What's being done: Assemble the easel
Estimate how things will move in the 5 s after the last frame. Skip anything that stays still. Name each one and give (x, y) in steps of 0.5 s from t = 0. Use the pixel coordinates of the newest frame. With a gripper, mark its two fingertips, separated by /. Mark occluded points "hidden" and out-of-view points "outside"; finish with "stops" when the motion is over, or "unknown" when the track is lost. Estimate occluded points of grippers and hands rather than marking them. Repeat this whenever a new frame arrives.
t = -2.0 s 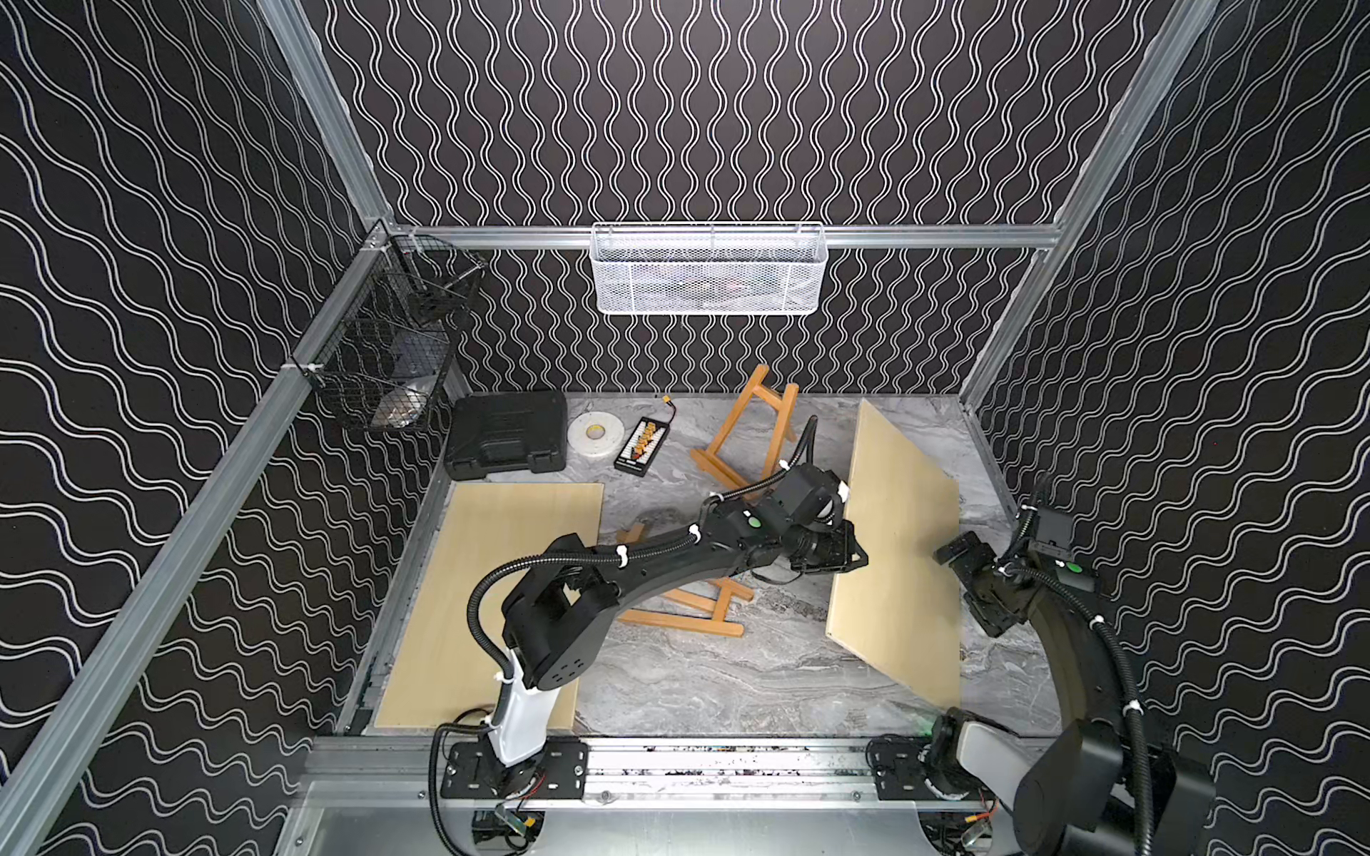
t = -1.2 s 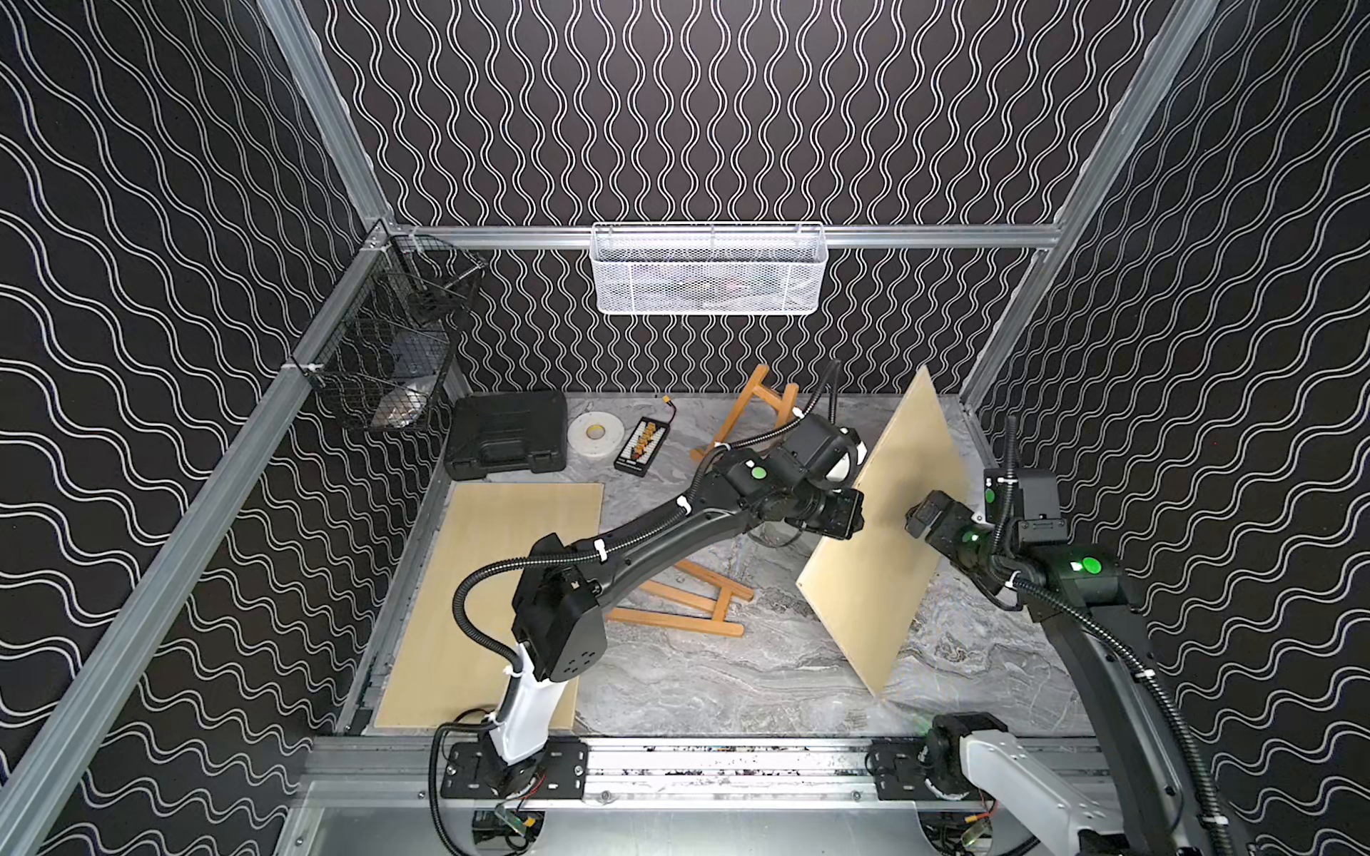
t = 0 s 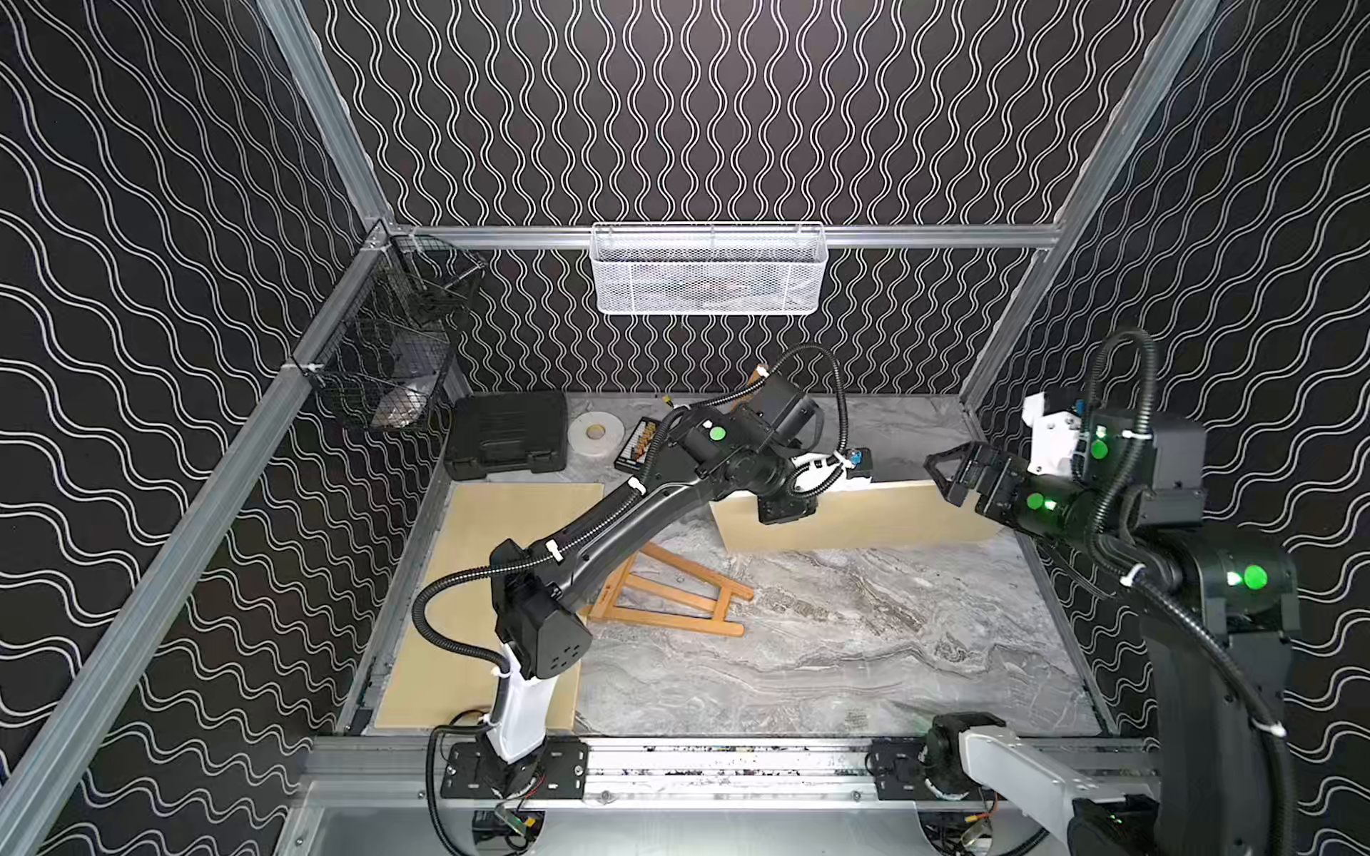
light plywood board: (865, 516) (828, 518) (794, 516) (785, 527) (779, 529) (783, 527) (784, 523) (781, 535) (780, 539) (784, 527) (787, 525)
small wooden easel: (664, 586) (664, 586) (664, 586) (664, 586) (664, 584) (664, 582) (664, 582) (658, 585) (635, 610) (614, 636) (614, 636)
robot's left gripper: (814, 495)/(814, 501) (764, 487)/(763, 492) (729, 479)/(728, 484) (719, 489)/(718, 495) (712, 489)/(710, 494) (719, 482)/(718, 487) (723, 470)/(721, 482) (734, 427)/(735, 456) (724, 409)/(738, 445) (704, 417)/(729, 436) (688, 447)/(714, 458)
robot's right gripper: (929, 461)/(987, 486) (876, 470)/(937, 473) (815, 502)/(874, 471) (802, 520)/(839, 489) (806, 527)/(825, 512) (808, 529)/(821, 519) (804, 522)/(817, 512) (796, 518)/(808, 512) (809, 515)/(814, 513) (806, 506)/(819, 502) (802, 528)/(814, 524)

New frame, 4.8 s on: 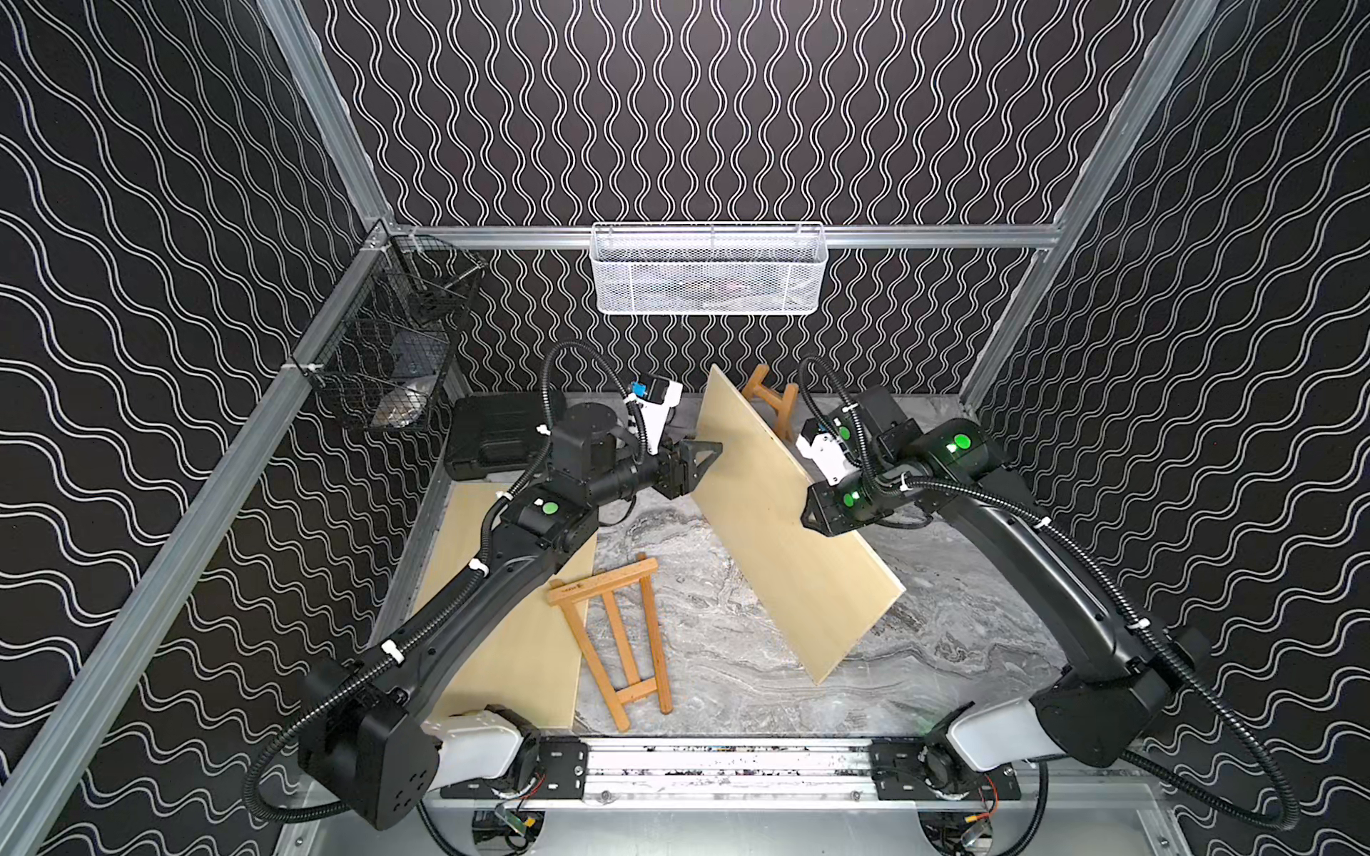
light plywood board: (788, 524) (786, 526) (789, 497) (792, 445) (796, 428) (809, 417) (810, 426) (816, 429) (826, 433) (836, 437) (836, 444)
small wooden easel: (747, 437) (747, 437) (747, 437) (747, 437) (747, 437) (747, 437) (747, 437) (751, 438) (769, 448) (788, 457) (794, 462)
robot's left gripper: (695, 433)/(720, 447) (687, 453)/(713, 462) (686, 455)/(711, 463) (661, 467)/(688, 470) (664, 489)/(688, 483) (694, 504)/(714, 487) (720, 501)/(736, 482) (736, 495)/(745, 483) (762, 509)/(769, 501) (763, 513)/(774, 503) (733, 504)/(746, 492)
robot's right gripper: (804, 522)/(819, 517) (802, 525)/(806, 523) (817, 513)/(821, 511) (830, 472)/(834, 469) (834, 436)/(838, 434) (835, 427)/(839, 425) (835, 433)/(839, 431) (839, 436)/(843, 434) (862, 436)/(866, 435) (865, 437)/(869, 437) (856, 431)/(860, 430)

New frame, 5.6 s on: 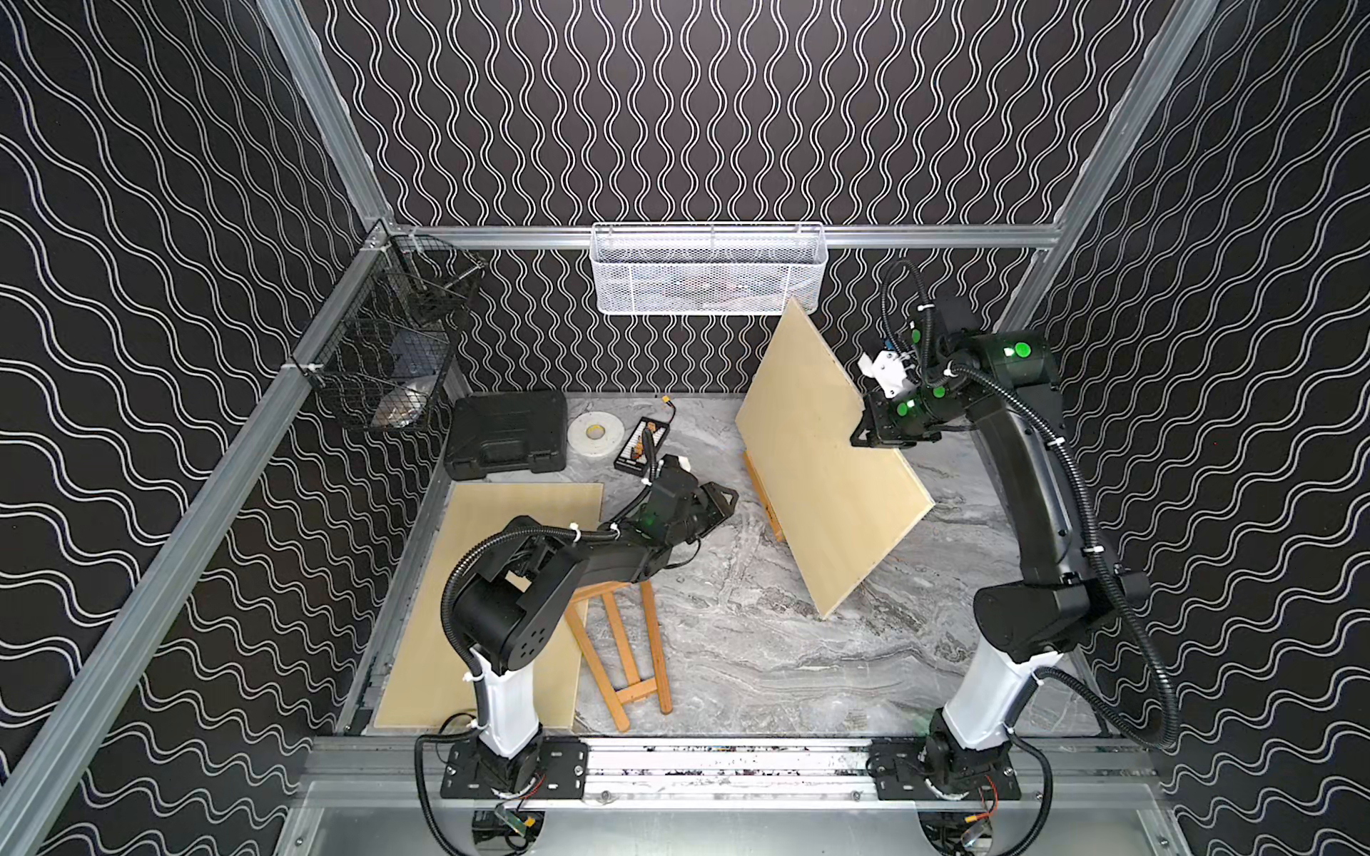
small wooden easel: (614, 636) (614, 636) (614, 636) (614, 636) (614, 636) (614, 636) (614, 636) (614, 636) (629, 625) (675, 595) (695, 575)
robot's left gripper: (721, 503)/(736, 492) (716, 504)/(730, 493) (710, 504)/(726, 492) (708, 503)/(724, 491) (701, 494)/(719, 482) (685, 487)/(711, 477) (630, 548)/(664, 544) (622, 604)/(658, 603) (643, 628)/(674, 625) (686, 585)/(715, 577) (696, 542)/(733, 541)
robot's right gripper: (857, 440)/(860, 440) (860, 439)/(864, 439) (856, 444)/(860, 444) (856, 430)/(869, 431) (859, 403)/(895, 407) (816, 411)/(870, 407) (738, 526)/(789, 511) (718, 580)/(766, 562) (726, 576)/(775, 562) (742, 562)/(790, 552) (746, 566)/(792, 554)

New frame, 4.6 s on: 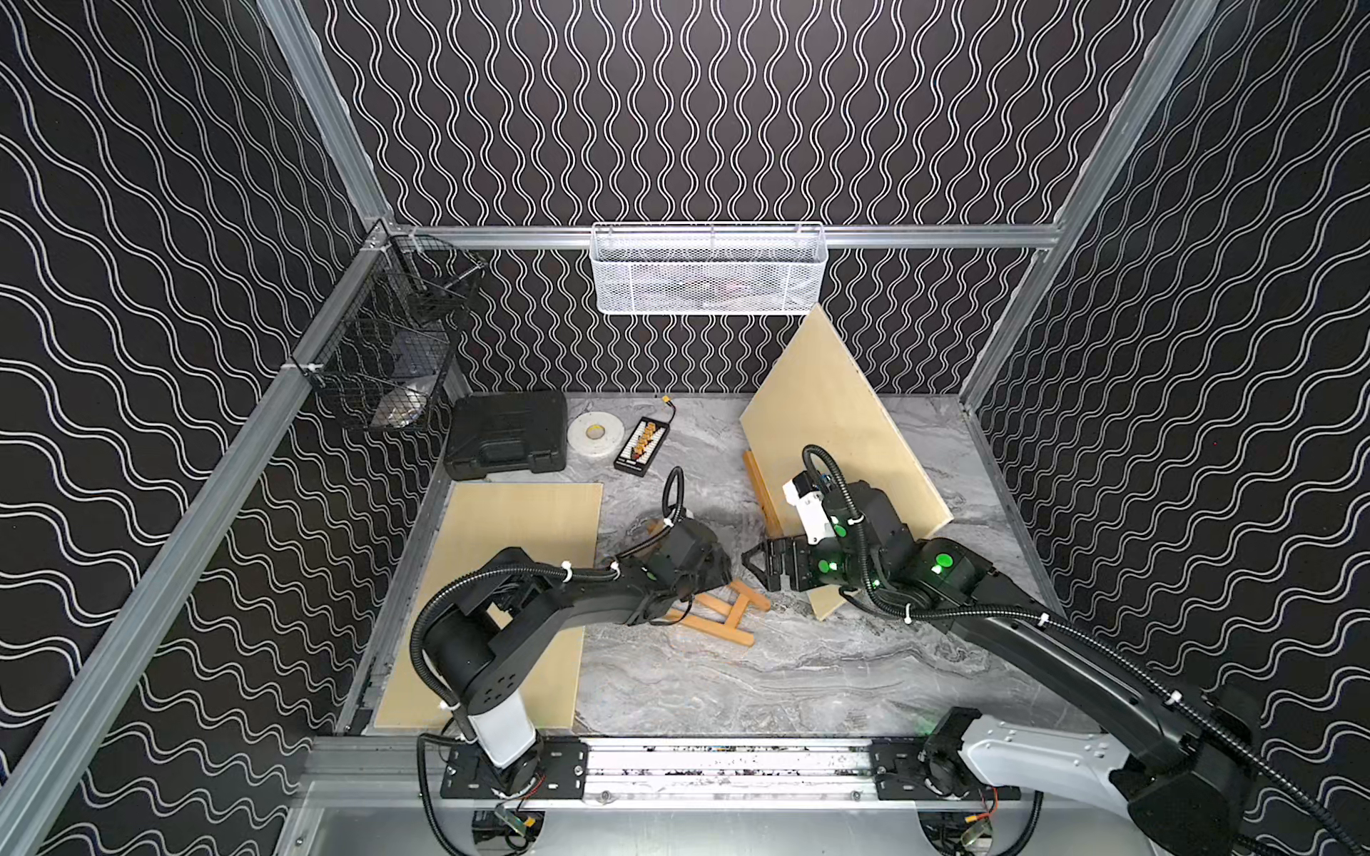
small wooden easel: (687, 586) (696, 574) (702, 571) (698, 571) (697, 571) (692, 575) (685, 580) (684, 564) (682, 537) (675, 522) (692, 511)
robot's left gripper: (700, 569)/(730, 560) (679, 553)/(718, 557) (673, 597)/(705, 620) (707, 594)/(731, 624) (712, 600)/(732, 625) (720, 593)/(735, 609) (720, 586)/(729, 595) (724, 551)/(733, 557) (710, 509)/(719, 514) (701, 490)/(710, 495) (716, 477)/(722, 482)
robot's right gripper: (744, 559)/(792, 550) (747, 570)/(792, 557) (758, 583)/(801, 571) (774, 580)/(818, 568) (777, 577)/(822, 566) (778, 575)/(824, 565) (781, 575)/(828, 564) (778, 561)/(825, 551) (773, 543)/(819, 530) (728, 541)/(768, 527) (704, 539)/(740, 523)

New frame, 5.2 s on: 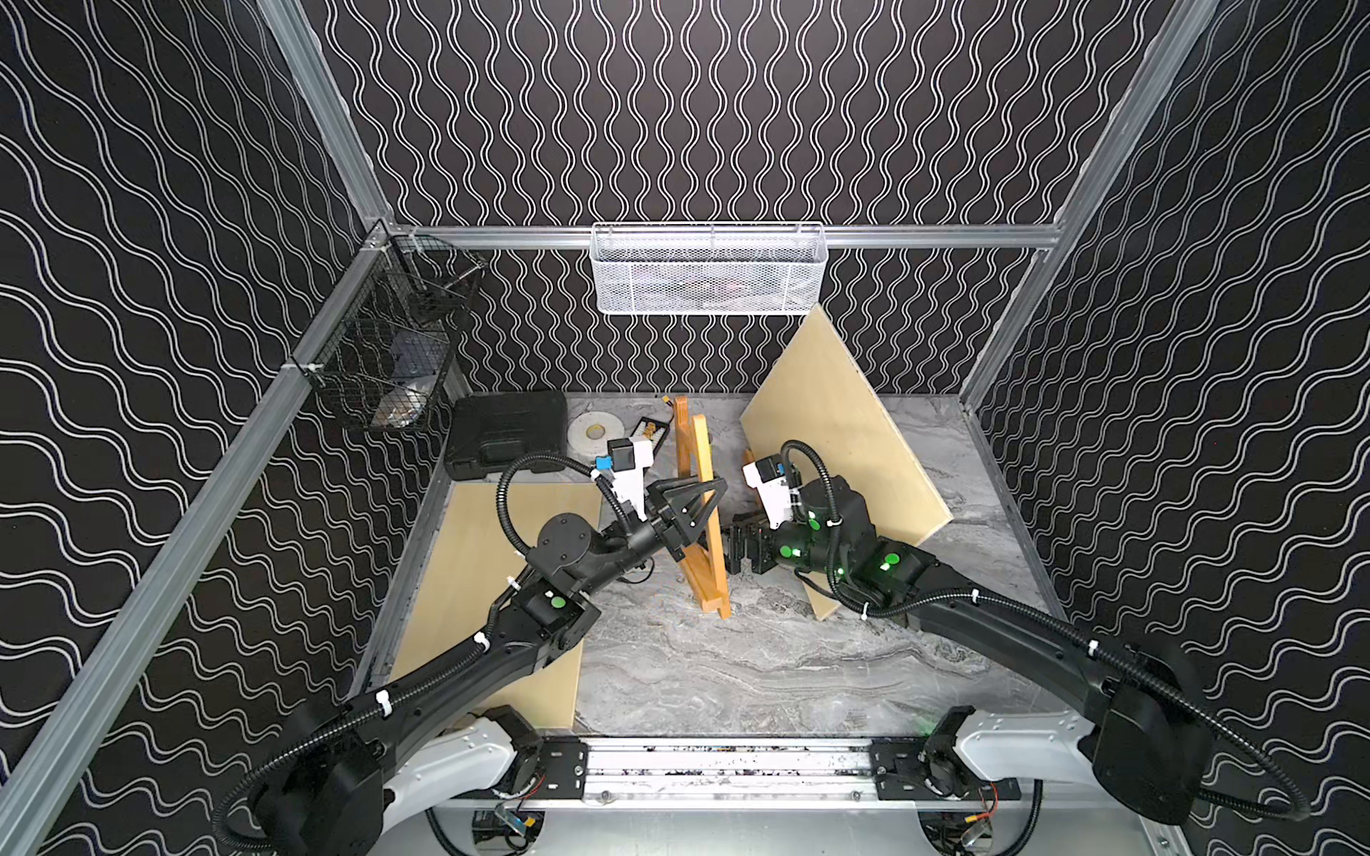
light plywood board: (841, 462) (841, 462) (841, 462) (841, 462) (841, 462) (841, 462) (841, 462) (841, 462) (858, 457) (879, 453) (884, 452)
small wooden easel: (698, 507) (679, 511) (680, 517) (684, 521) (697, 515) (703, 510) (696, 514) (700, 517) (718, 514) (725, 509) (726, 506)
small wooden easel: (794, 464) (794, 464) (794, 464) (794, 464) (794, 464) (794, 464) (794, 464) (794, 464) (810, 461) (825, 457) (828, 456)
robot's left gripper: (717, 476)/(723, 481) (699, 489)/(706, 495) (700, 502)/(708, 511) (707, 507)/(715, 515) (730, 509)/(738, 517) (731, 501)/(737, 510) (717, 504)/(724, 513) (724, 514)/(731, 521) (742, 514)/(748, 522) (761, 510)/(765, 517) (737, 506)/(751, 524)
robot's right gripper: (698, 537)/(735, 521) (712, 486)/(762, 473) (723, 480)/(776, 466) (734, 492)/(784, 474) (766, 481)/(818, 474) (773, 482)/(826, 477) (767, 492)/(820, 487) (774, 492)/(828, 489) (785, 489)/(840, 488) stops

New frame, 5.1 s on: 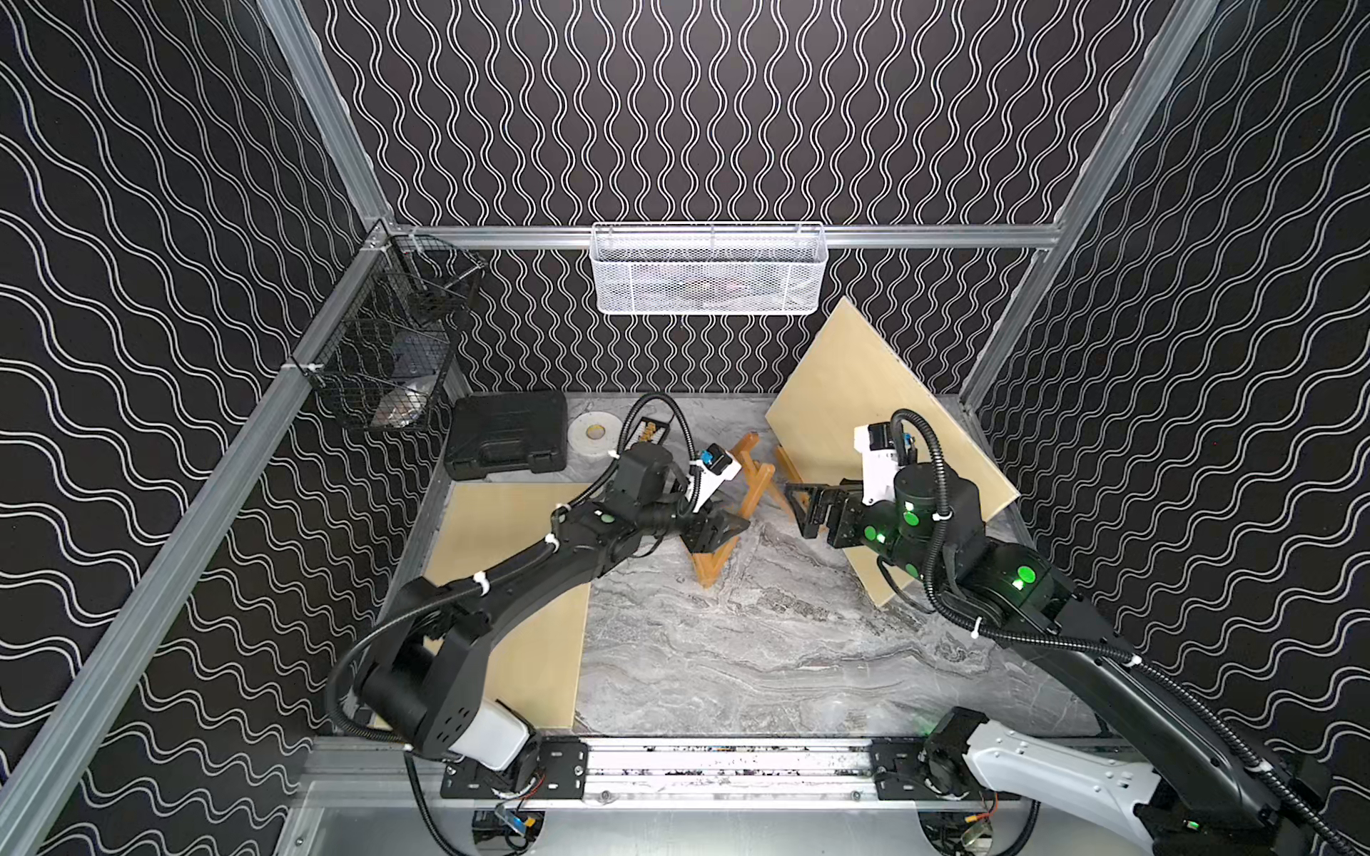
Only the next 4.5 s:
light plywood board: (499, 601) (499, 601) (499, 601) (499, 601) (499, 601) (499, 601) (499, 601) (510, 601) (524, 601) (537, 600)
robot's left gripper: (730, 501)/(747, 524) (654, 503)/(693, 521) (545, 583)/(595, 558) (472, 583)/(509, 540) (427, 579)/(462, 533) (419, 595)/(450, 548) (413, 594)/(441, 546) (426, 603)/(451, 553) (442, 608)/(467, 558) (457, 608)/(485, 561)
robot's right gripper: (788, 487)/(843, 485) (727, 522)/(777, 507) (662, 584)/(707, 560) (638, 601)/(680, 581) (629, 604)/(673, 588) (617, 601)/(661, 589) (617, 602)/(661, 589) (621, 601)/(666, 590) (615, 598)/(663, 594) (613, 580)/(661, 580)

